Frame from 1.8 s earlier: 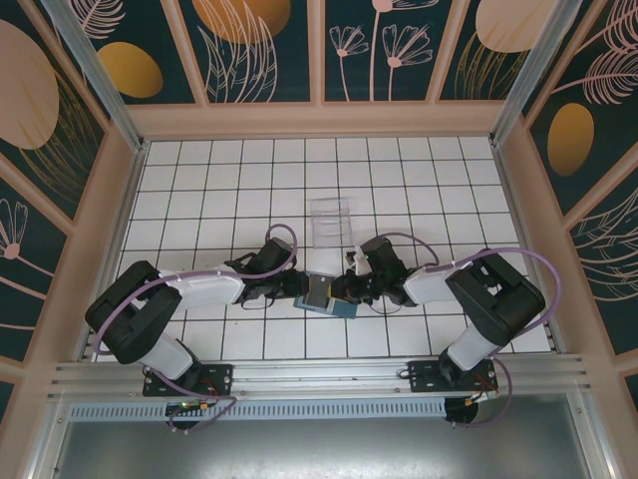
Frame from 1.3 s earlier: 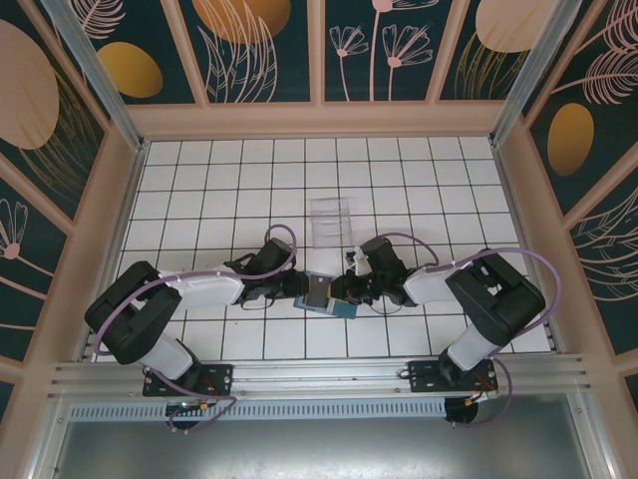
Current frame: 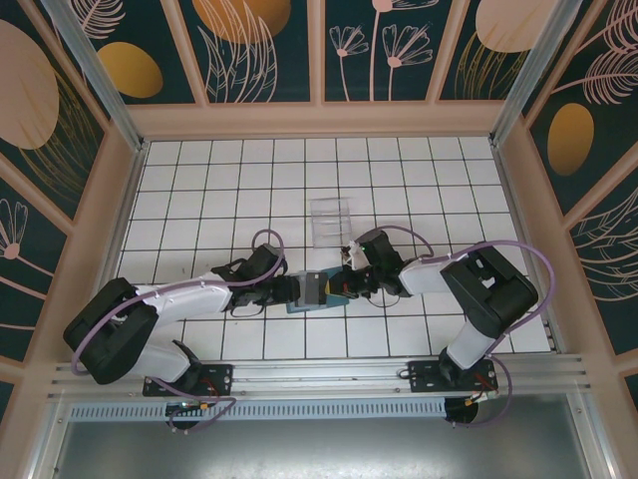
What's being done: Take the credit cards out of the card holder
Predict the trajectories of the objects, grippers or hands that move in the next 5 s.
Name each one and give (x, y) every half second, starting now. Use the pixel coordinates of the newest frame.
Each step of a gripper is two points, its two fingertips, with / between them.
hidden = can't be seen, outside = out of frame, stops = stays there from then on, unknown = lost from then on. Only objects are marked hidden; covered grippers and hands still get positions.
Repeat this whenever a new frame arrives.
black credit card: (315, 288) (314, 289) (312, 290) (312, 290) (316, 290) (319, 291) (321, 291) (321, 291) (322, 291) (331, 289) (338, 271)
robot's right gripper: (327, 290)/(327, 290) (324, 290)/(324, 290) (322, 291)/(325, 292) (321, 290)/(322, 291) (326, 291)/(327, 292) (330, 291)/(330, 291) (330, 292)/(330, 292) (330, 292)/(330, 292) (330, 292)/(330, 292) (335, 292)/(336, 292) (350, 280)/(350, 280)

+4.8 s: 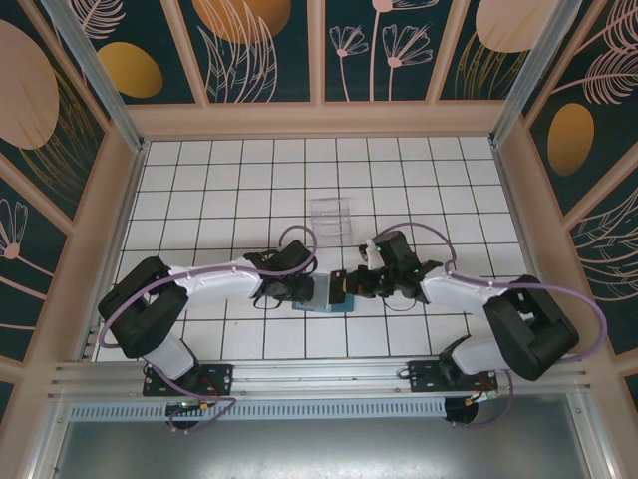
black credit card: (338, 286) (337, 240) (337, 218) (338, 223) (333, 237) (329, 239) (332, 240) (335, 242) stops
clear acrylic card stand: (331, 223) (331, 223) (331, 223) (331, 223) (334, 229) (333, 235) (335, 235) stops
robot's right gripper: (345, 287)/(345, 288) (351, 247)/(351, 247) (345, 211)/(345, 211) (346, 223)/(346, 223) (339, 234)/(339, 234) (336, 237)/(336, 236) (341, 237)/(341, 237) (341, 239)/(342, 228) (351, 232)/(354, 220) (364, 209)/(375, 198) (367, 217)/(379, 208)

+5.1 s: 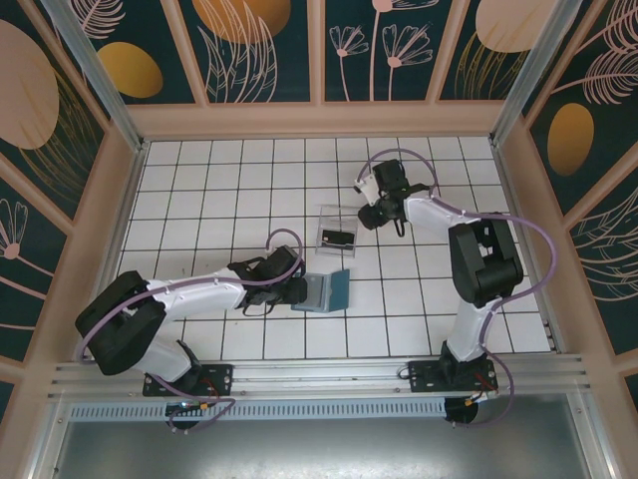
robot's left gripper: (285, 291)/(301, 291) (283, 289)/(299, 289) (279, 283)/(291, 282) (276, 296)/(284, 294) (278, 295)/(286, 293) (277, 293)/(285, 291) (275, 291)/(283, 289) (274, 289)/(282, 287) (280, 264)/(286, 262) (283, 271)/(287, 269) (290, 276)/(294, 274)
robot's right gripper: (366, 217)/(377, 209) (358, 211)/(369, 204) (335, 209)/(346, 207) (309, 270)/(320, 268) (305, 290)/(318, 287) (304, 288)/(319, 285) (308, 283)/(310, 282) (303, 282)/(303, 282) (304, 283)/(305, 282) stops

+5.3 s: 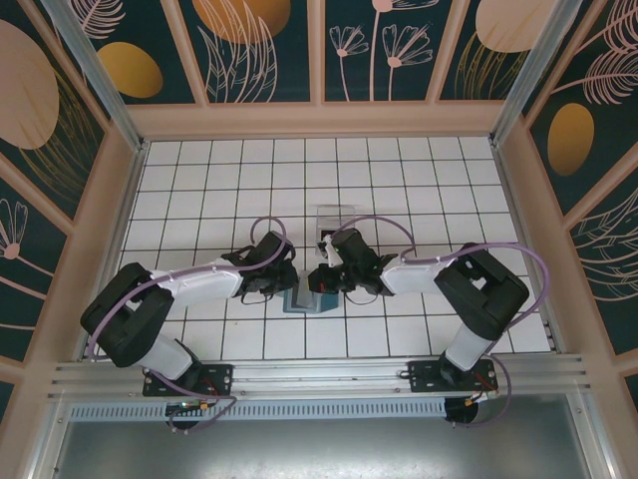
robot's left gripper: (289, 279)/(293, 278) (295, 277)/(299, 276) (308, 272)/(313, 271) (329, 281)/(335, 280) (305, 266)/(311, 265) (284, 282)/(288, 281) (281, 291)/(285, 290) (282, 288)/(290, 285) (288, 290)/(298, 288) (286, 293)/(293, 291) (286, 294)/(293, 292)
robot's right gripper: (308, 285)/(309, 285) (309, 282)/(311, 282) (333, 260)/(338, 260) (346, 253)/(351, 254) (329, 260)/(335, 261) (304, 293)/(310, 293) (321, 298)/(327, 299) (324, 290)/(330, 291) (313, 283)/(320, 285) (313, 287)/(320, 288) (312, 288)/(318, 290)

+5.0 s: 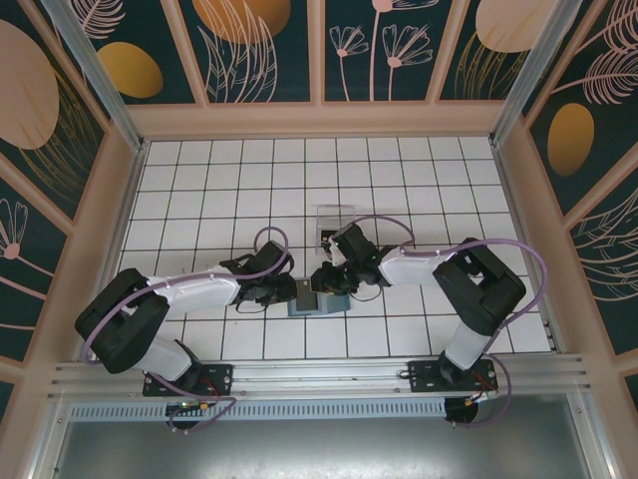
black credit card: (307, 294) (307, 294) (306, 294) (305, 294) (305, 294) (307, 295) (309, 295) (311, 294) (315, 294) (322, 294) (335, 279)
robot's right gripper: (312, 288)/(318, 290) (312, 289)/(318, 291) (311, 289)/(317, 290) (308, 287)/(313, 289) (306, 290)/(311, 292) (310, 293)/(315, 294) (314, 292)/(317, 293) (318, 292)/(320, 293) (324, 293)/(326, 293) (330, 292)/(331, 292) (344, 290)/(344, 290)

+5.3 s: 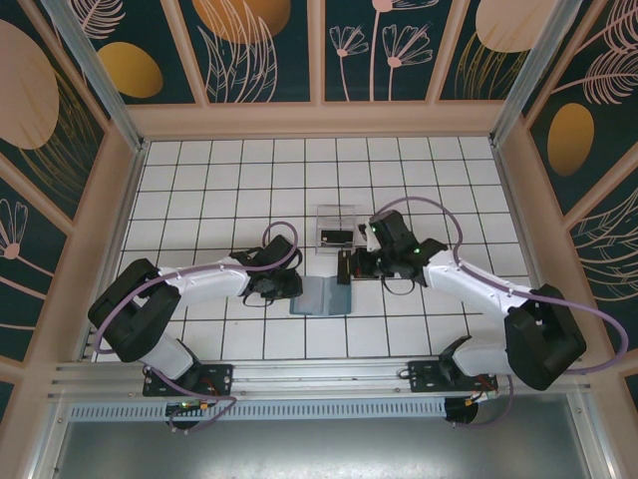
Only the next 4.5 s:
black credit card: (344, 267) (341, 235) (333, 239) (335, 238) (336, 240) (336, 244) (336, 245) hidden hidden hidden
robot's left gripper: (290, 290)/(297, 289) (289, 290)/(297, 289) (288, 292)/(296, 291) (288, 292)/(296, 290) (288, 292)/(296, 290) (288, 292)/(296, 290) (288, 292)/(296, 290) (283, 288)/(291, 286) (280, 286)/(287, 285) (275, 296)/(280, 295)
robot's right gripper: (351, 268)/(351, 268) (348, 236)/(348, 236) (348, 243)/(348, 242) (342, 230)/(342, 230) (341, 233)/(341, 233) (339, 236)/(339, 235) (341, 224)/(341, 217) (336, 209)/(341, 203) (313, 247)/(317, 246) (301, 282)/(303, 281)

